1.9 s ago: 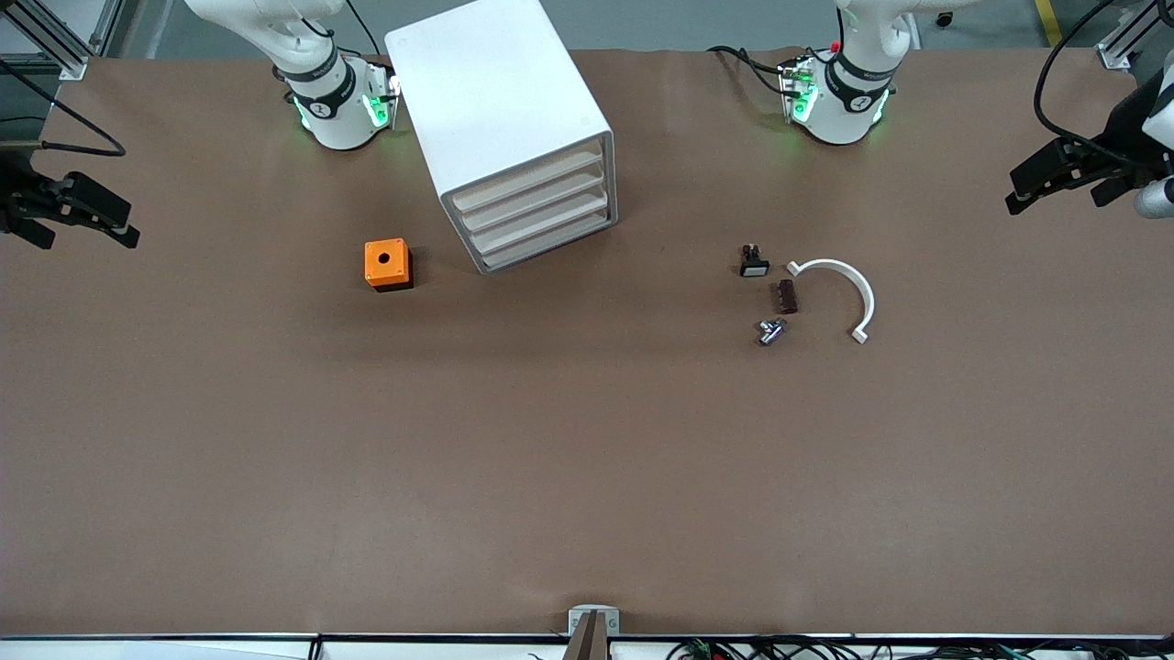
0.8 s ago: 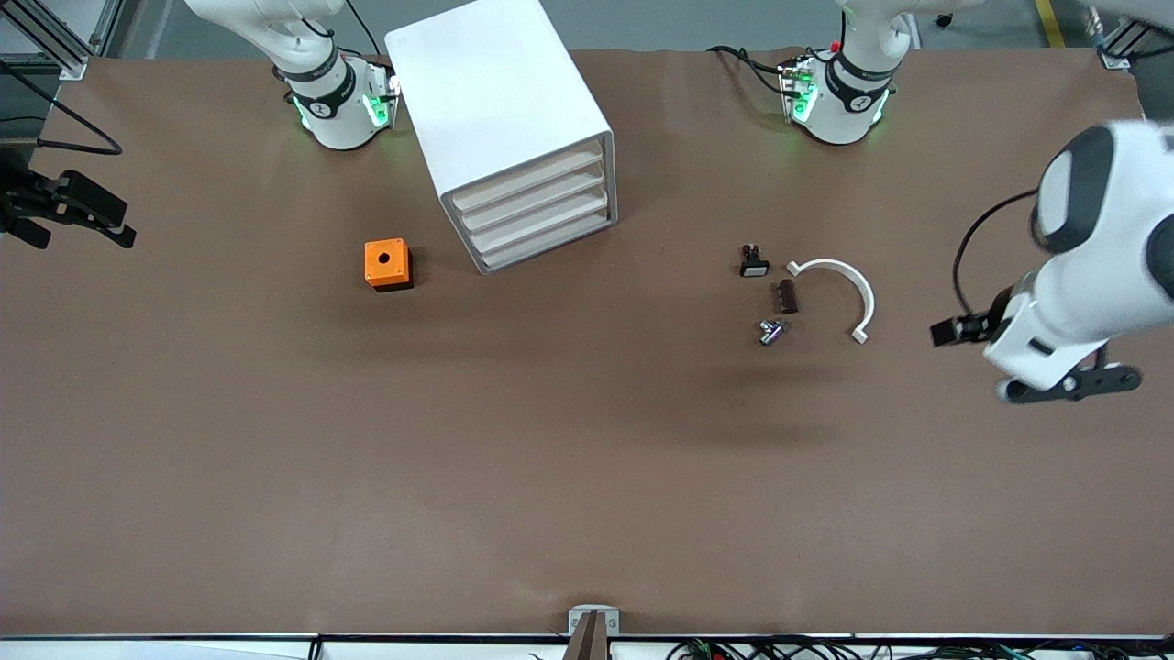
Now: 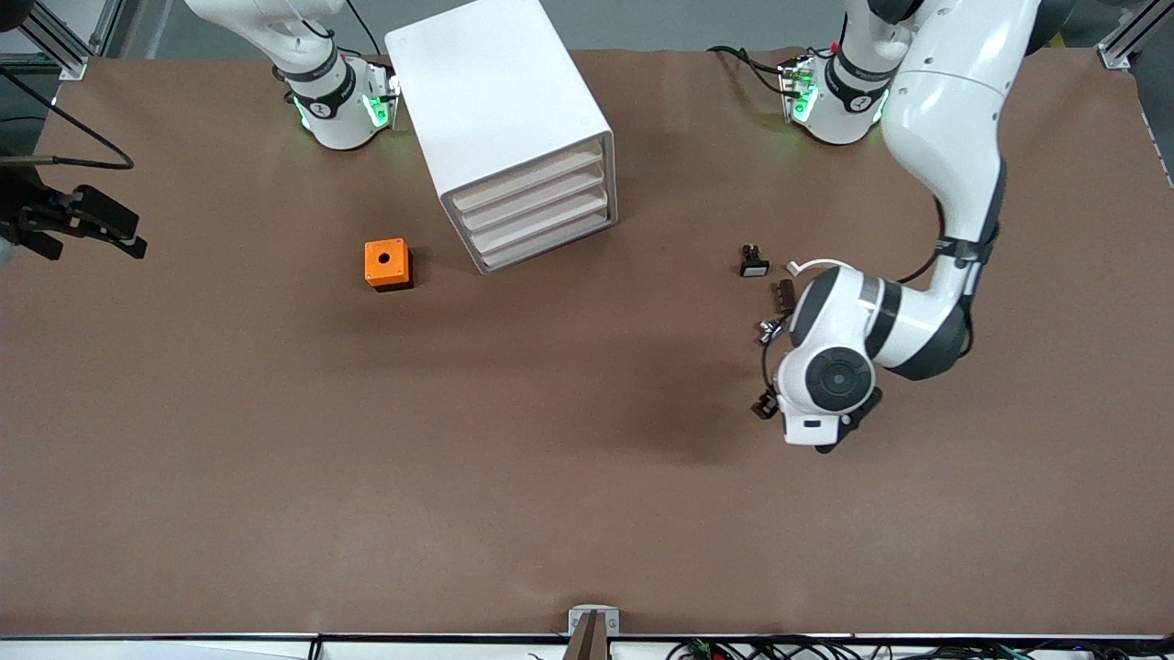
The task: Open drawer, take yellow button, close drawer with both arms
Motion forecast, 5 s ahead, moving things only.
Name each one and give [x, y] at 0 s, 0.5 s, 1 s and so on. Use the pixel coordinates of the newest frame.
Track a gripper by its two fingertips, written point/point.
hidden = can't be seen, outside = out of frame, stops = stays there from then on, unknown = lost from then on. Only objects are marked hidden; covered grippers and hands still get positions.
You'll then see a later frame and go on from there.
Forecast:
white drawer: [504, 119] [504, 119] [504, 119] [504, 119] [504, 119] [504, 119] [504, 119] [539, 192] [548, 216] stops
robot's left gripper: [766, 398]/[802, 361] [687, 370]/[700, 321] [637, 299]/[638, 251] [604, 243]/[599, 199] [568, 206]/[563, 177] [549, 183]/[546, 167] [545, 178]/[544, 172] [583, 243]/[581, 237] [605, 282]/[600, 265] [649, 340]/[645, 289] [684, 350]/[689, 291]
robot's right gripper: [64, 253]/[141, 251] [165, 240]/[237, 248] [280, 224]/[339, 255] [317, 239]/[376, 269] [334, 237]/[394, 265] [335, 237]/[395, 265] [343, 234]/[403, 261] [383, 218]/[440, 250] [478, 209]/[521, 250] [520, 221]/[555, 265] [539, 205]/[567, 253]

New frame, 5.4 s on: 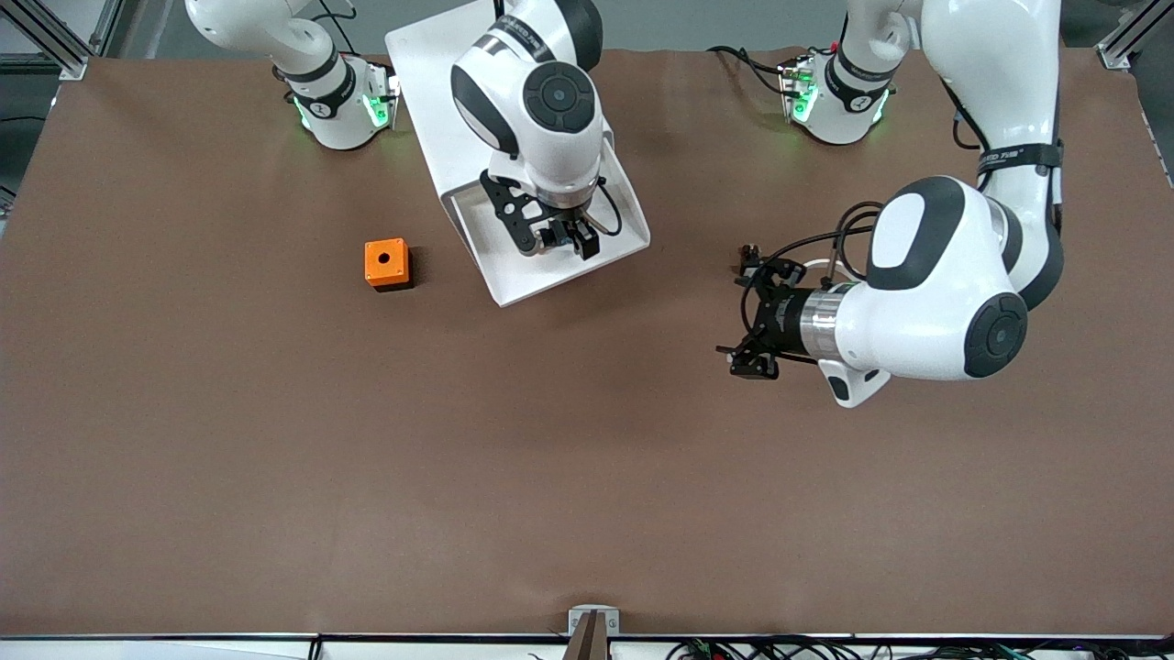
white drawer: [548, 216] [548, 216] [548, 216] [548, 216] [548, 216] [548, 216] [548, 216] [548, 216] [544, 209] [529, 178] [518, 154]
yellow button with black body: [554, 233] [554, 233] [533, 236] [457, 249] [375, 273] [278, 328] [181, 383] [167, 399] [178, 411] [193, 420] [194, 420]
robot's left gripper: [718, 347]/[734, 285] [770, 359]/[806, 310] [798, 364]/[840, 318] [808, 369]/[854, 325] [789, 373]/[835, 331] [778, 380]/[824, 339] [675, 355]/[728, 329] [603, 331]/[657, 314] [559, 297]/[610, 283] [526, 261]/[577, 246] [513, 242]/[562, 225]
robot's right gripper: [552, 200]/[579, 247] [554, 202]/[582, 245] [560, 218]/[574, 238] [527, 211]/[541, 234] [385, 225]/[409, 243] [230, 299]/[260, 308] [164, 366]/[192, 367] [158, 380]/[184, 379] [172, 398]/[197, 396] [185, 408]/[207, 406] [181, 409]/[210, 406]

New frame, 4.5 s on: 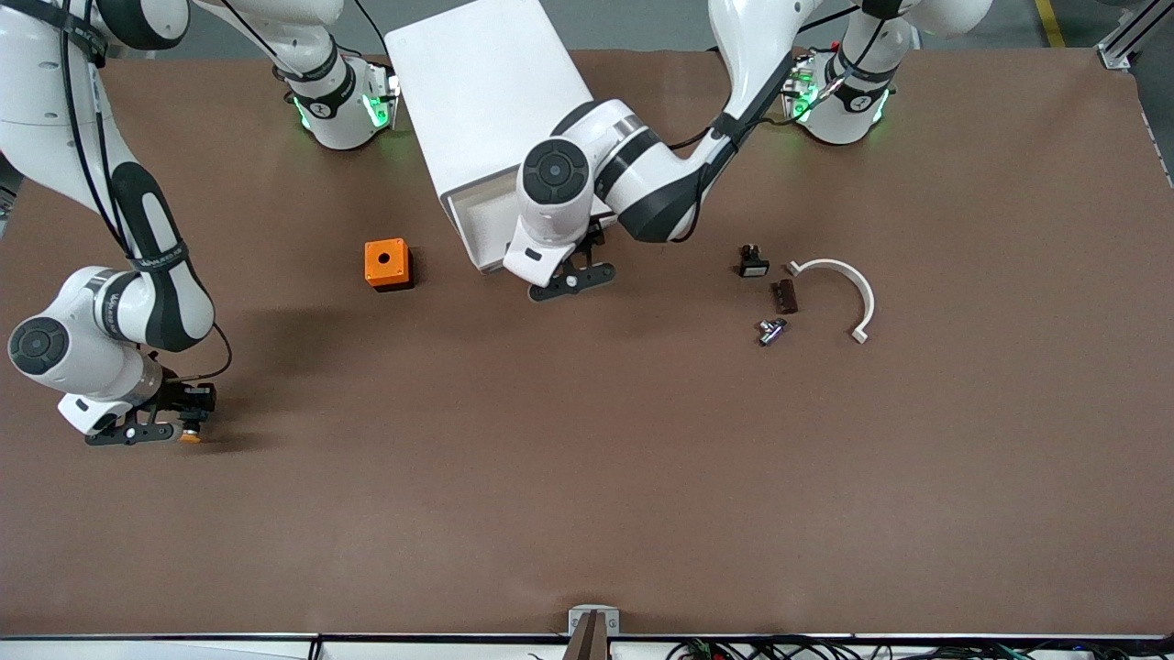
white drawer: [530, 180] [519, 156] [510, 134] [505, 121] stops
robot's left gripper: [528, 263]/[578, 249] [513, 242]/[562, 226] [505, 228]/[553, 211] [511, 223]/[559, 204] [598, 308]/[651, 283] [746, 382]/[804, 358] [825, 403]/[884, 381] [910, 363]/[978, 341] [980, 297]/[1056, 282] [998, 264]/[1074, 249] [987, 241]/[1064, 231]
robot's right gripper: [184, 408]/[207, 406] [183, 408]/[209, 406] [137, 414]/[193, 410] [123, 369]/[186, 366] [126, 326]/[194, 324] [99, 293]/[172, 292] [64, 277]/[141, 278] [58, 278]/[136, 278] stops

